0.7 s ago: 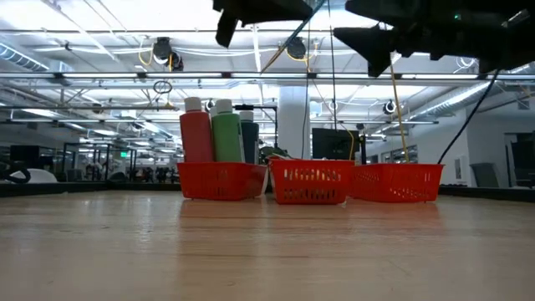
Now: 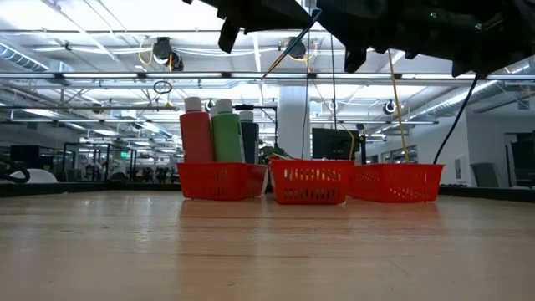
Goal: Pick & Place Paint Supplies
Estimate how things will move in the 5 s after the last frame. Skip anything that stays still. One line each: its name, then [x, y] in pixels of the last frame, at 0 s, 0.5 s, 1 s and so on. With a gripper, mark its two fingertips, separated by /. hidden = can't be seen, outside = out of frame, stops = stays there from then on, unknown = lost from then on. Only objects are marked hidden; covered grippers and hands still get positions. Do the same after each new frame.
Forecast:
blue paintbrush: [293, 43] [316, 45] [375, 121] hidden hidden hidden hidden hidden hidden hidden hidden
robot's left gripper: [312, 23]/[312, 23] outside [267, 13]/outside [265, 20]/outside [265, 18]/outside [161, 2]/outside [147, 75]/[144, 62] [132, 62]/[121, 46] [123, 73]/[110, 59] stops
robot's right gripper: [316, 4]/[312, 16] [318, 18]/[318, 19] [375, 109]/[375, 109] [382, 130]/[382, 130] [373, 115]/[377, 122] [389, 47]/[392, 64] [410, 53]/[410, 68] [432, 29]/[426, 45] [412, 63]/[409, 76] [404, 94]/[401, 101] [406, 107]/[403, 114]

